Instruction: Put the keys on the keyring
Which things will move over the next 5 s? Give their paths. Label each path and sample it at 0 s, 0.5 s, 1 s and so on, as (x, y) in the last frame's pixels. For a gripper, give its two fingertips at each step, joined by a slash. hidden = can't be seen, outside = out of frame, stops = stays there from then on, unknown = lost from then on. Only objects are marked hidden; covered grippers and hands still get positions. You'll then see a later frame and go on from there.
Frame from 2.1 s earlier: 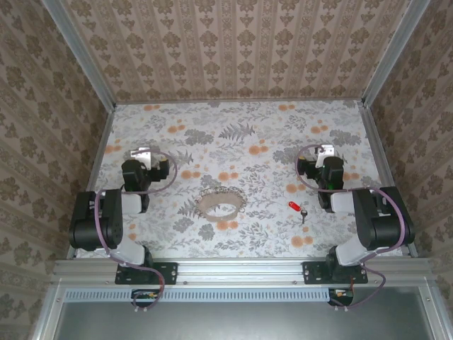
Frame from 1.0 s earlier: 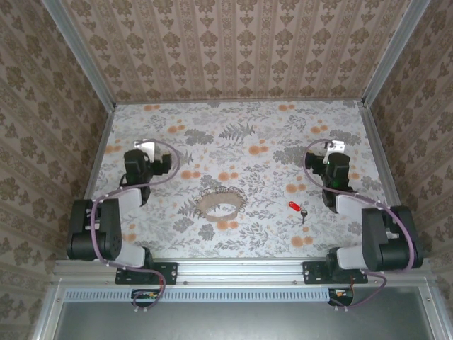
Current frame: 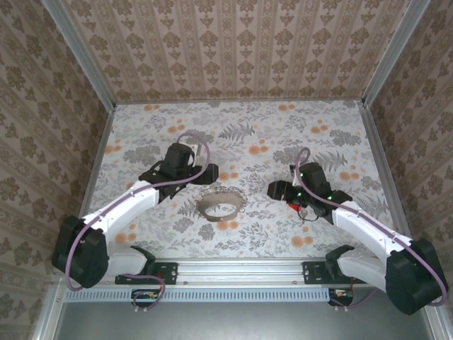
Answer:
robot's left gripper: (192, 169)/(214, 170) (189, 176)/(212, 175) (181, 175)/(203, 171) (180, 179)/(202, 175) (181, 179)/(202, 175) (191, 184)/(212, 184) (187, 181)/(209, 181) stops
robot's right gripper: (269, 189)/(282, 193) (258, 211)/(270, 214) (243, 213)/(253, 215) (237, 210)/(247, 212) (234, 206)/(242, 208) (239, 207)/(248, 208) (236, 207)/(244, 208) (229, 194)/(237, 195) (229, 184)/(236, 184) (238, 209)/(246, 207) (236, 209)/(244, 207)

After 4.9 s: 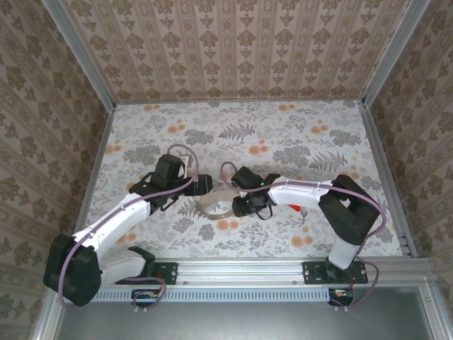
robot's right gripper: (238, 211)/(245, 209) (235, 206)/(243, 203) (237, 204)/(244, 200) (234, 206)/(241, 202) (236, 204)/(242, 200) (237, 199)/(242, 195) (238, 197)/(239, 196) (236, 195)/(236, 195) (234, 195)/(234, 195) stops

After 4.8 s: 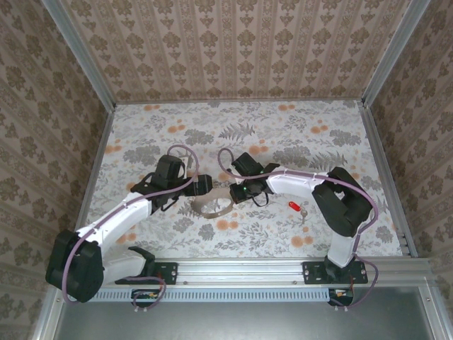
metal plate with keyrings: (214, 200) (216, 200) (218, 200) (218, 200) (217, 200) (217, 200) (217, 200) (216, 192) (225, 178) (237, 164) (248, 153)
robot's left gripper: (187, 184)/(209, 182) (187, 185)/(209, 183) (187, 185)/(208, 183) (187, 184)/(209, 182) (187, 184)/(208, 182) (186, 185)/(207, 183) (186, 185)/(207, 183) (186, 185)/(207, 182) (191, 159)/(212, 157) (206, 134)/(223, 135) (229, 119)/(233, 120)
robot's right gripper: (234, 197)/(234, 196) (232, 199)/(237, 197) (234, 200)/(242, 198) (238, 199)/(246, 201) (237, 200)/(242, 202) (236, 202)/(241, 203) (237, 202)/(239, 203) (236, 198)/(237, 198) (242, 163)/(242, 163) (256, 145)/(257, 145) (252, 140)/(252, 140)

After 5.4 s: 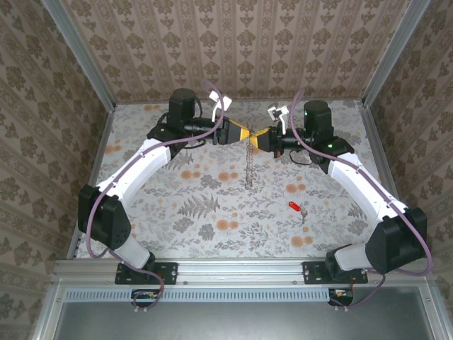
metal plate with keyrings: (250, 157) (247, 153) (247, 153) (248, 153) (251, 153) (253, 154) (252, 155) (250, 156) (248, 157) (251, 150) (254, 140)
robot's left gripper: (247, 131)/(248, 134) (247, 132)/(248, 135) (248, 133)/(249, 136) (250, 134)/(251, 136) (250, 138)/(250, 138) (250, 139)/(250, 139) (249, 139)/(249, 139) (249, 139)/(249, 139) (249, 139)/(249, 139) (231, 118)/(237, 124) (233, 107)/(238, 114)
robot's right gripper: (251, 139)/(251, 138) (250, 137)/(250, 137) (250, 137)/(250, 137) (250, 137)/(250, 137) (252, 134)/(253, 131) (257, 135)/(261, 132) (257, 136)/(260, 133) (254, 141)/(256, 138) (253, 141)/(253, 141) (258, 132)/(258, 132) (259, 114)/(259, 114)

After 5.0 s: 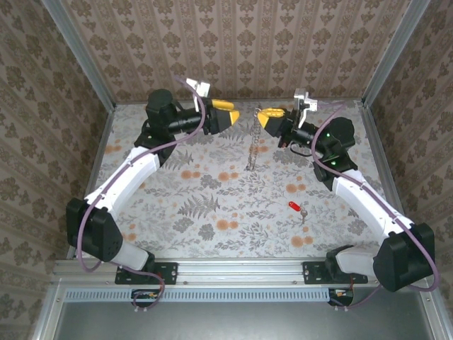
metal plate with keyrings: (254, 140) (251, 136) (248, 132) (246, 128) (245, 128) (243, 123) (241, 120) (242, 126) (240, 129) (238, 133) (235, 136)
robot's left gripper: (233, 107)/(238, 114) (238, 95)/(241, 102) (239, 93)/(241, 99) (238, 91)/(240, 97) (244, 98)/(244, 102) (245, 100)/(245, 101) (245, 100)/(245, 101) (241, 101)/(242, 108) (226, 99)/(227, 107) (232, 106)/(232, 113) (232, 105)/(233, 112)
robot's right gripper: (259, 114)/(259, 113) (249, 103)/(249, 103) (247, 102)/(248, 102) (246, 103)/(247, 102) (246, 103)/(247, 102) (247, 103)/(247, 102) (247, 103)/(247, 102) (246, 103)/(246, 103) (242, 103)/(242, 102) (239, 109)/(239, 109) (239, 110)/(239, 110)

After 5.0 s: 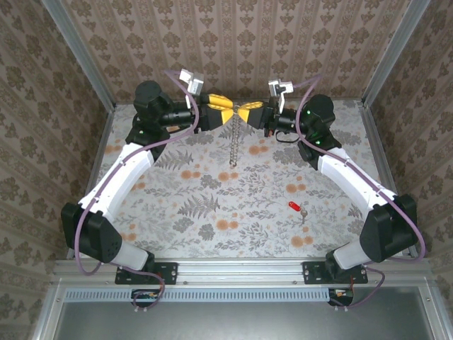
robot's left gripper: (232, 105)/(233, 112) (234, 105)/(234, 112) (239, 110)/(239, 114) (239, 108)/(239, 113) (233, 105)/(234, 109) (236, 107)/(236, 112) (240, 111)/(240, 114) (239, 111)/(240, 111) (240, 112)/(240, 112) (239, 119)/(239, 119) (240, 117)/(240, 117)
robot's right gripper: (239, 110)/(239, 110) (238, 111)/(239, 111) (239, 111)/(239, 111) (239, 112)/(239, 112) (240, 112)/(240, 112) (240, 112)/(240, 112) (240, 112)/(240, 112) (241, 112)/(241, 112) (249, 111)/(252, 105) (272, 122)/(279, 122) (268, 127)/(273, 128)

